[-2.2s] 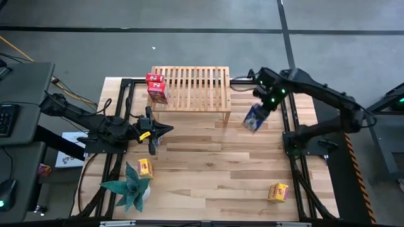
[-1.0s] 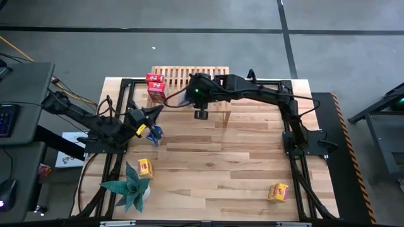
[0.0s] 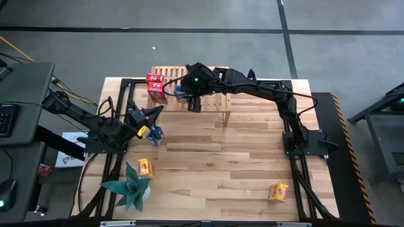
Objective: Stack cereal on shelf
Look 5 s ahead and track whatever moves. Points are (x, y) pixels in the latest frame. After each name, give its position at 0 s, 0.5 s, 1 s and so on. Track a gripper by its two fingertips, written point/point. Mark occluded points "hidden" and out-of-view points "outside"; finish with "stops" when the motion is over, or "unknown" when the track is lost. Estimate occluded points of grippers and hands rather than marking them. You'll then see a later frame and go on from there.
robot's right gripper: (184, 97)/(185, 88) (179, 93)/(180, 84) (191, 83)/(192, 74) (208, 101)/(209, 93) (207, 96)/(209, 88) (197, 97)/(200, 86) (192, 102)/(194, 90) (187, 99)/(190, 87) (186, 100)/(188, 88) (186, 96)/(188, 89) (184, 95)/(186, 89)

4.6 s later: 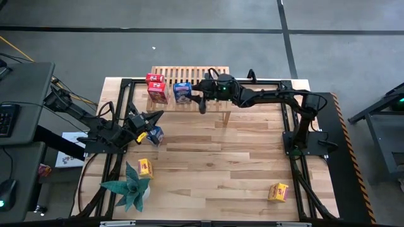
robot's left gripper: (163, 111)/(163, 111) (163, 111)/(163, 111) (163, 111)/(163, 111) (163, 111)/(163, 111) (163, 111)/(163, 111) (163, 111)/(163, 111) (163, 111)/(163, 111) (164, 112)/(164, 112) (164, 111)/(164, 111) (164, 106)/(170, 118) (161, 126)/(169, 138)
robot's right gripper: (186, 96)/(187, 89) (184, 95)/(186, 88) (183, 97)/(186, 91) (181, 96)/(183, 90) (181, 98)/(183, 91) (181, 99)/(185, 89) (191, 100)/(194, 89) (216, 111)/(218, 100) (238, 111)/(240, 99) (241, 112)/(243, 101) (242, 112)/(243, 102)

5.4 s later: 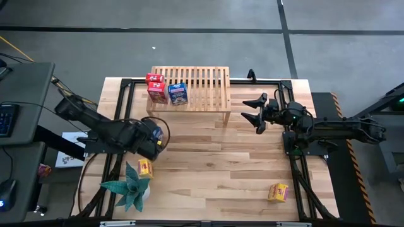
blue cereal box: (155, 136) hidden hidden hidden hidden (169, 137) (183, 110) (180, 75) (177, 70) (176, 75) (177, 78)
robot's left gripper: (145, 129)/(156, 138) (147, 126)/(158, 133) (147, 132)/(158, 139) (151, 133)/(161, 139) (153, 136)/(160, 140) (167, 143)/(171, 148) (184, 91)/(188, 98) (177, 64)/(180, 71) (173, 64)/(176, 71) (173, 72)/(175, 79) (175, 76)/(176, 82)

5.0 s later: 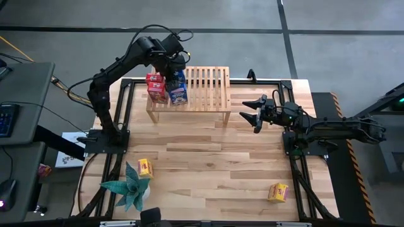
robot's left gripper: (175, 76)/(176, 82) (176, 76)/(178, 82) (177, 77)/(178, 83) (177, 79)/(179, 85) (177, 77)/(179, 84) (176, 73)/(179, 82) (175, 67)/(178, 76) (174, 55)/(178, 65) (176, 55)/(176, 55) (181, 66)/(181, 66) (179, 71)/(179, 71)

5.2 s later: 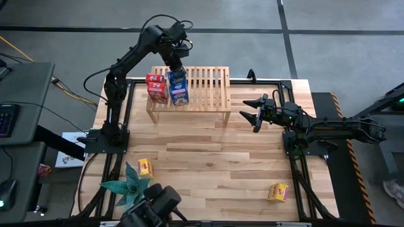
robot's left gripper: (178, 70)/(178, 70) (176, 54)/(176, 54) (177, 42)/(177, 42) (179, 108)/(179, 108) (174, 120)/(174, 120) (175, 124)/(175, 124) stops
robot's right gripper: (240, 111)/(243, 102) (240, 110)/(243, 101) (240, 109)/(243, 100) (239, 116)/(240, 107) (251, 136)/(257, 130) (278, 174)/(290, 170) (280, 188)/(293, 185) (277, 191)/(290, 188) (276, 193)/(288, 191) (273, 190)/(285, 186) (276, 193)/(286, 186)

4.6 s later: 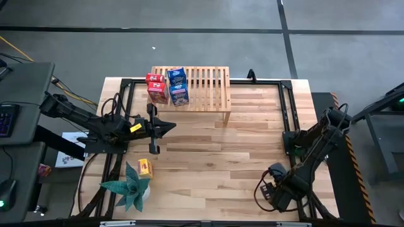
yellow cereal box: hidden hidden hidden (227, 185) (217, 135) (214, 96) hidden hidden (203, 95) stops
robot's left gripper: (176, 125)/(176, 125) (176, 125)/(176, 125) (175, 125)/(175, 125) (166, 132)/(166, 132) (167, 134)/(167, 134) (169, 131)/(169, 131) stops
robot's right gripper: (273, 190)/(284, 185) (276, 193)/(287, 187) (276, 194)/(284, 189) (258, 198)/(260, 195) (221, 140)/(222, 135) (219, 89)/(220, 85) (211, 97)/(212, 93) (211, 99)/(212, 95) (204, 102)/(205, 93) (199, 93)/(201, 84) (199, 92)/(200, 82)

